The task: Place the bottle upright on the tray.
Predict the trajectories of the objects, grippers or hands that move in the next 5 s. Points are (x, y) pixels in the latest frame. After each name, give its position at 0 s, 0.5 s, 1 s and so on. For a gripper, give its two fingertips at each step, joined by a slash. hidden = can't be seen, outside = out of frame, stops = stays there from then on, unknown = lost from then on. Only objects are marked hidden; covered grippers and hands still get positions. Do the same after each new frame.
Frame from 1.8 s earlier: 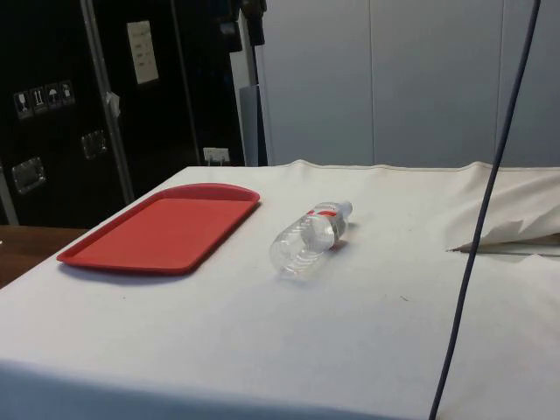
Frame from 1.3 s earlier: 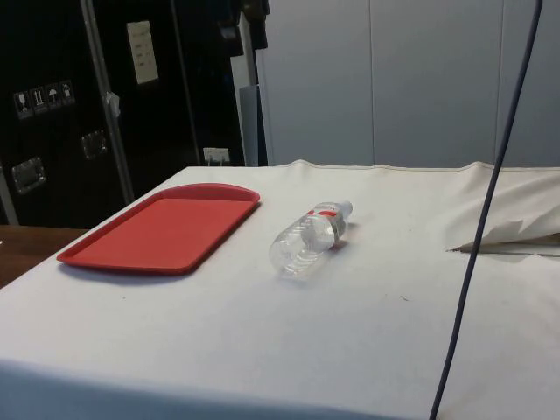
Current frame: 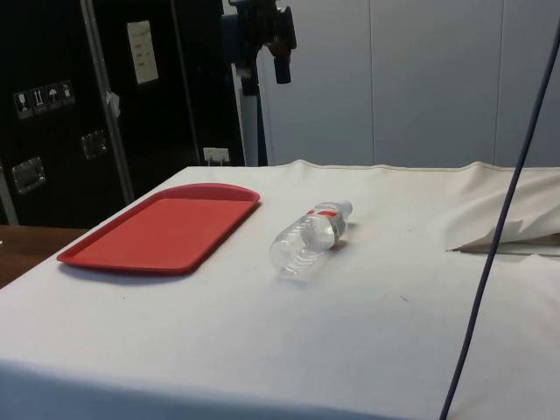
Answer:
black two-finger gripper: (250, 94)/(283, 82) (247, 105)/(283, 92) (247, 120)/(286, 107) (248, 136)/(291, 122) (247, 145)/(292, 134) (244, 156)/(294, 144) (242, 164)/(296, 153) (246, 164)/(300, 154) (253, 165)/(307, 155) (262, 169)/(315, 159) (265, 173)/(321, 164)

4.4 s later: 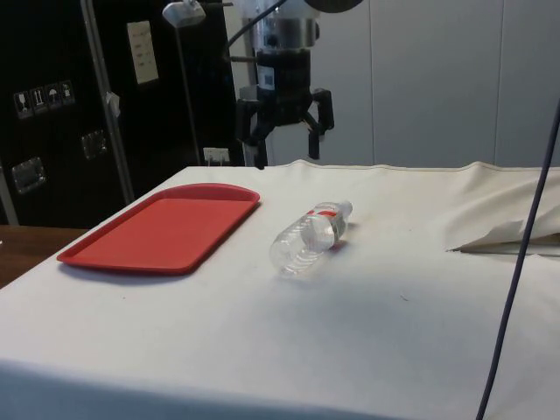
black two-finger gripper: (261, 168)/(314, 158) (265, 172)/(320, 163) (268, 177)/(325, 169) (268, 181)/(326, 174) (265, 181)/(324, 177) (262, 181)/(322, 180) (261, 182)/(322, 183) (262, 184)/(324, 186) (263, 186)/(325, 190) (264, 189)/(325, 194) (265, 193)/(326, 199)

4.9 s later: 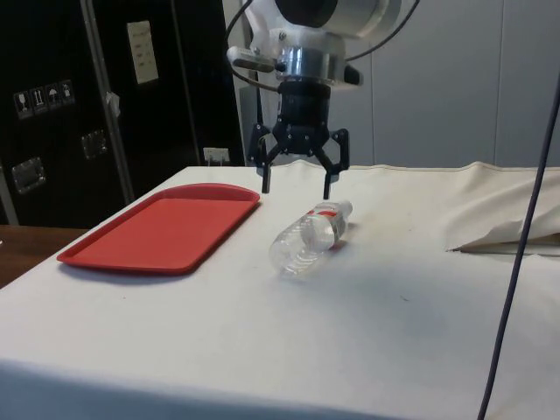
black two-finger gripper: (265, 192)/(326, 199) (267, 195)/(327, 202) (270, 196)/(328, 204) (276, 197)/(332, 204) (281, 196)/(336, 203) (283, 197)/(337, 205) (285, 197)/(337, 206) (286, 199)/(338, 209) (289, 205)/(338, 217) (296, 210)/(343, 222) (299, 211)/(345, 222)

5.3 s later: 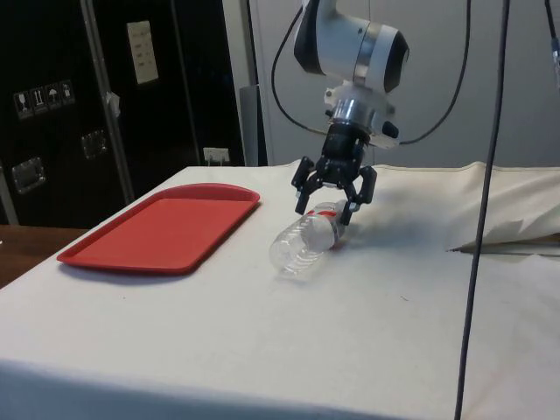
black two-finger gripper: (299, 213)/(344, 224) (299, 214)/(343, 226) (299, 217)/(343, 229) (299, 219)/(344, 231) (299, 222)/(344, 234) (297, 223)/(342, 235) (297, 223)/(342, 235) (299, 223)/(341, 235) (305, 225)/(333, 233) (311, 226)/(325, 231) (312, 227)/(324, 231)

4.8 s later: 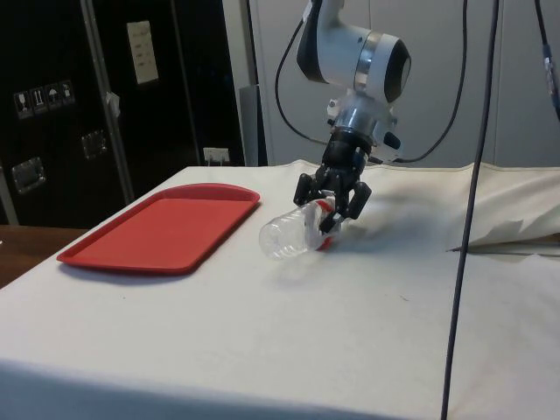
clear plastic bottle with red and white label: (303, 228) (303, 228) (302, 228) (300, 227) (293, 217) (287, 211) (283, 207) (275, 196) (265, 187) (253, 176) (241, 167)
black two-finger gripper: (312, 227)/(324, 231) (312, 227)/(324, 231) (312, 227)/(323, 231) (309, 225)/(321, 230) (301, 215)/(313, 219) (295, 209)/(307, 213) (291, 204)/(303, 208) (284, 193)/(296, 197) (274, 183)/(286, 187) (263, 173)/(274, 177) (251, 163)/(263, 167)

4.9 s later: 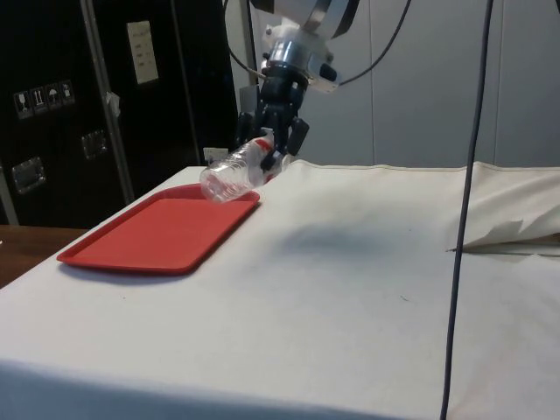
clear plastic bottle with red and white label: (244, 168) (231, 161) (222, 159) (217, 159) (214, 163) (209, 164) (203, 164) (197, 163) (195, 162) stops
black two-finger gripper: (254, 165)/(265, 169) (242, 156)/(253, 160) (231, 154)/(242, 158) (226, 153)/(237, 157) (221, 155)/(233, 157) (215, 156)/(226, 158) (208, 155)/(219, 157) (202, 154)/(212, 154) (198, 152)/(209, 152) (197, 150)/(208, 149) (196, 148)/(207, 146)

